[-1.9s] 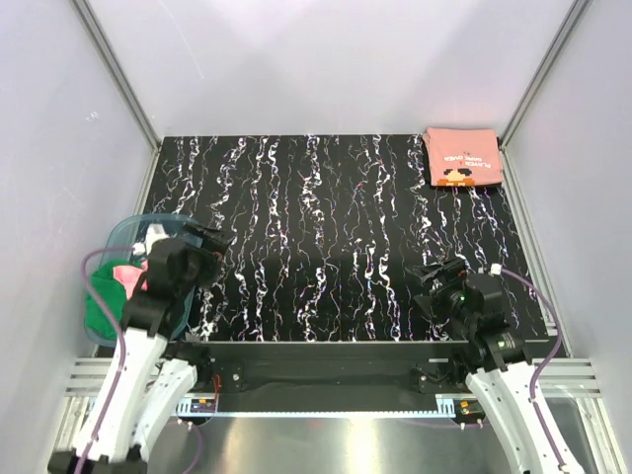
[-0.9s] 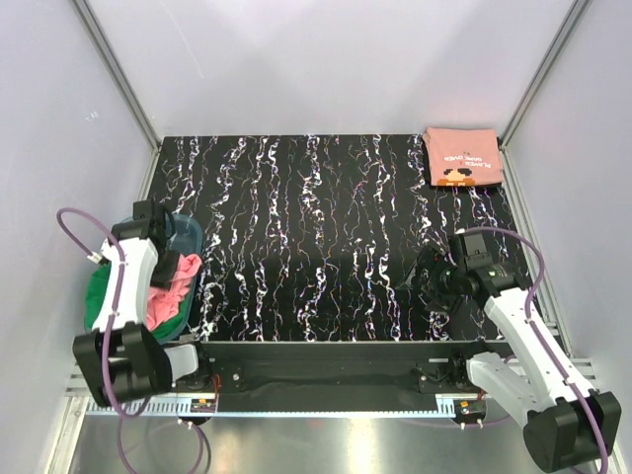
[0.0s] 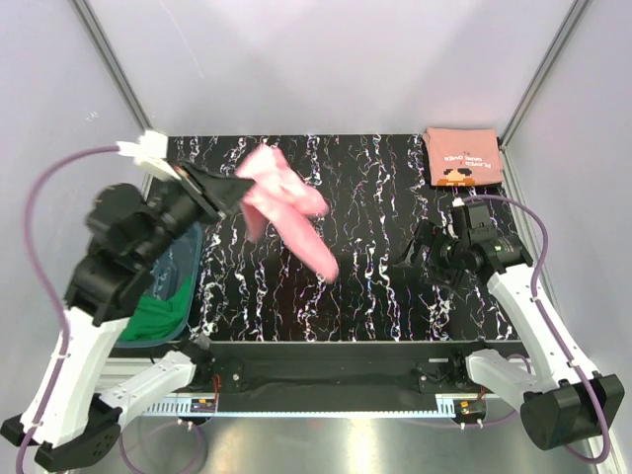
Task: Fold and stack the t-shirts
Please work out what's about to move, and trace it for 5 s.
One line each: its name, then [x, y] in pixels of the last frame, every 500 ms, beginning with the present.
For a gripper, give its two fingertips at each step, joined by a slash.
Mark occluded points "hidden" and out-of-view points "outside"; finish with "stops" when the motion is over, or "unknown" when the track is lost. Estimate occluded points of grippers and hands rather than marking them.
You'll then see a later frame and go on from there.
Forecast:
plain pink t-shirt: [286, 205] [333, 284] [334, 284] [335, 285] [341, 241] [354, 257] [370, 261] [379, 277] [387, 278] [385, 273] [372, 274]
robot's left gripper: [248, 179]/[254, 177] [257, 257]/[271, 251] [253, 273]/[260, 269] [237, 277]/[246, 271] [253, 259]/[280, 250] [306, 267]/[331, 289] [304, 289]/[332, 310] [326, 303]/[336, 310] [306, 273]/[331, 286] [333, 299]/[354, 321] [318, 272]/[318, 272]
robot's right gripper: [396, 262]/[424, 279] [376, 269]/[399, 284] [333, 313]/[350, 311] [346, 307]/[347, 307] [354, 210]/[354, 210] [353, 201]/[353, 201] [373, 204]/[373, 204] [386, 208]/[386, 208] [405, 205]/[405, 205] [397, 202]/[397, 202] [404, 211]/[404, 211]

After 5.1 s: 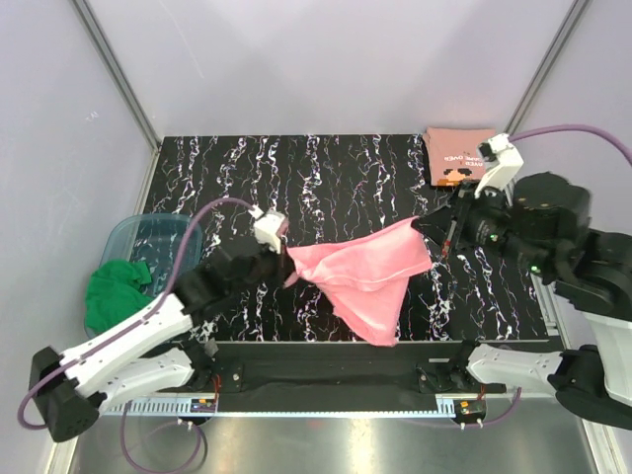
plain pink t-shirt: [367, 276] [344, 257] [329, 220] [317, 235] [323, 288] [323, 292] [323, 296] [323, 299] [323, 299] [327, 293] [335, 284]
robot's left gripper: [298, 263]/[298, 263] [247, 238]/[247, 238] [241, 182]/[241, 182] [238, 233]/[238, 233] [238, 286]/[257, 281] [261, 274]/[276, 272] [306, 275]/[321, 275] [300, 267]/[316, 267] [280, 270]/[296, 270] [246, 289]/[268, 284] [245, 299]/[263, 294]
robot's right gripper: [408, 219]/[408, 219] [413, 217]/[413, 217] [424, 175]/[424, 175] [404, 240]/[404, 240] [359, 309]/[383, 315] [410, 299]/[424, 309] [417, 311]/[427, 323] [416, 312]/[422, 320] [420, 317]/[420, 317] [442, 273]/[442, 273] [470, 267]/[470, 267]

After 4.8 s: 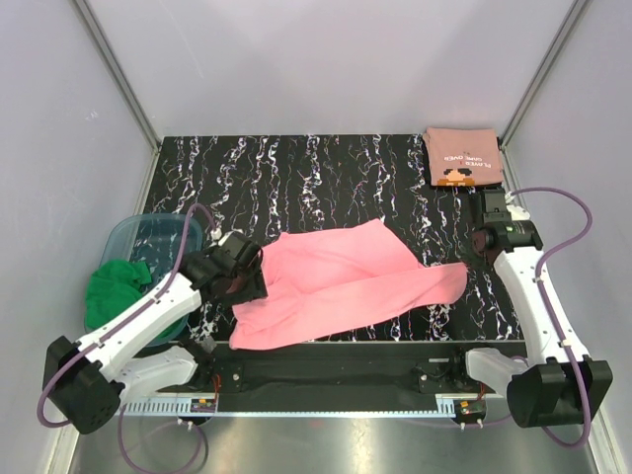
plain pink t-shirt: [335, 284] [335, 284] [335, 284] [335, 284] [328, 276] [330, 272] [332, 272] [319, 187] [251, 212] [297, 298] [318, 241]
robot's left gripper: [244, 300]/[264, 295] [231, 311]/[242, 306] [232, 310]/[243, 303] [239, 301]/[239, 301] [234, 241]/[234, 241] [267, 250]/[267, 250] [267, 234]/[267, 234] [193, 107]/[193, 107] [36, 172]/[36, 172] outside [146, 41]/[146, 41]
robot's right gripper: [467, 263]/[467, 263] [468, 269]/[468, 269] [466, 269]/[466, 269] [465, 268]/[465, 268] [453, 251]/[453, 251] [445, 244]/[445, 244] [441, 237]/[441, 237] [468, 147]/[468, 147] [548, 149]/[548, 149] [585, 167]/[585, 167] [515, 99]/[515, 99]

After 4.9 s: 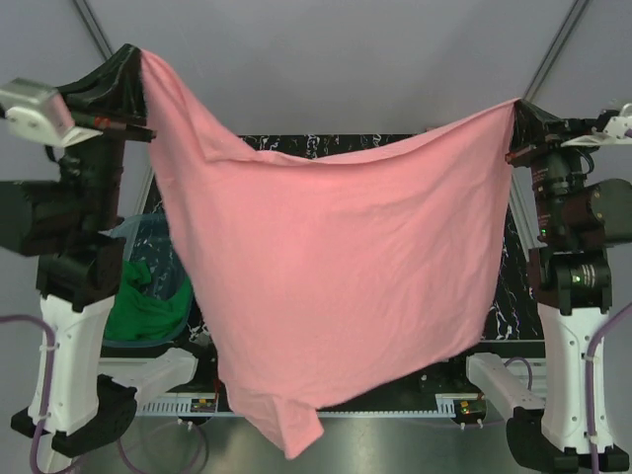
plain pink t-shirt: [325, 261] [297, 185] [301, 229] [321, 276] [337, 253] [333, 217] [320, 200] [285, 206] [305, 278] [330, 254] [328, 209]
robot's left gripper: [127, 43]/[127, 43] [55, 85]/[55, 85] [24, 142]/[24, 142] [206, 94]/[206, 94] [259, 142]/[259, 142] [253, 109]/[253, 109] [213, 73]/[213, 73] [63, 152]/[63, 152] [151, 136]/[151, 136] [255, 128]/[255, 128] [258, 89]/[258, 89]
robot's right gripper: [522, 98]/[522, 98] [549, 123]/[549, 123] [560, 180]/[560, 180] [485, 167]/[485, 167] [455, 164]/[455, 164] [447, 139]/[447, 139] [478, 116]/[478, 116] [533, 185]/[533, 185] [499, 200]/[499, 200] [453, 191]/[453, 191] [447, 150]/[447, 150]

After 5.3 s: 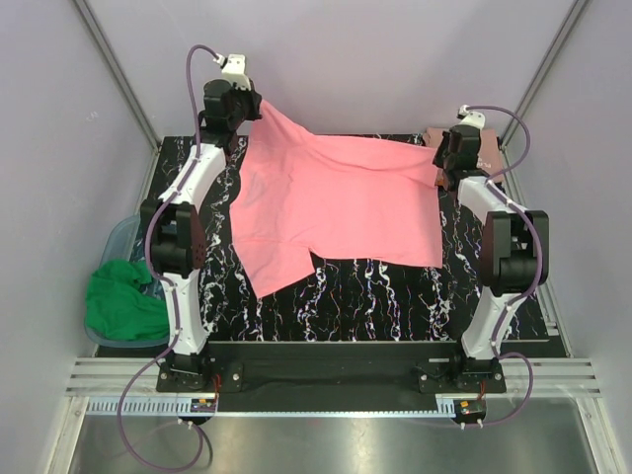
plain pink t-shirt: [327, 199] [327, 202] [324, 184] [281, 215] [288, 294] [301, 335] [307, 281] [311, 189] [299, 239] [314, 285] [338, 280]
robot's left gripper: [257, 95]/[257, 95] [256, 103]/[256, 103] [223, 79]/[223, 79] [142, 125]/[142, 125] [61, 197]/[61, 197] [59, 246]/[59, 246] [94, 114]/[94, 114] [115, 80]/[115, 80] [4, 145]/[4, 145] [136, 105]/[136, 105] [258, 151]/[258, 151]
robot's right gripper: [443, 151]/[443, 151] [440, 150]/[440, 150] [460, 129]/[460, 129] [480, 179]/[480, 179] [553, 258]/[553, 258] [586, 294]/[586, 294] [566, 158]/[566, 158] [571, 131]/[571, 131] [619, 182]/[619, 182] [548, 175]/[548, 175] [463, 195]/[463, 195]

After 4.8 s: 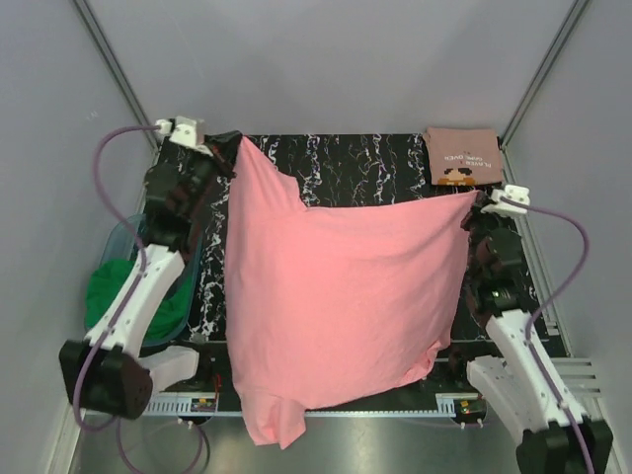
plain pink t-shirt: [336, 293] [343, 261] [345, 258] [345, 258] [345, 260] [345, 262] [345, 265] [345, 269] [345, 272] stops
robot's left gripper: [237, 132]/[237, 132] [265, 140]/[265, 140] [269, 136]/[269, 136] [270, 143]/[270, 143] [268, 149]/[268, 149] [271, 162]/[271, 162] [260, 171]/[260, 171] [255, 188]/[255, 188] [251, 196]/[251, 196] [254, 216]/[254, 216] [253, 224]/[253, 224]
robot's right gripper: [480, 192]/[480, 192] [456, 175]/[456, 175] [449, 159]/[449, 159] [447, 165]/[447, 165] [442, 177]/[442, 177] [455, 193]/[455, 193] [456, 198]/[456, 198] [458, 201]/[458, 201] [458, 210]/[458, 210] [459, 214]/[459, 214] [459, 217]/[459, 217]

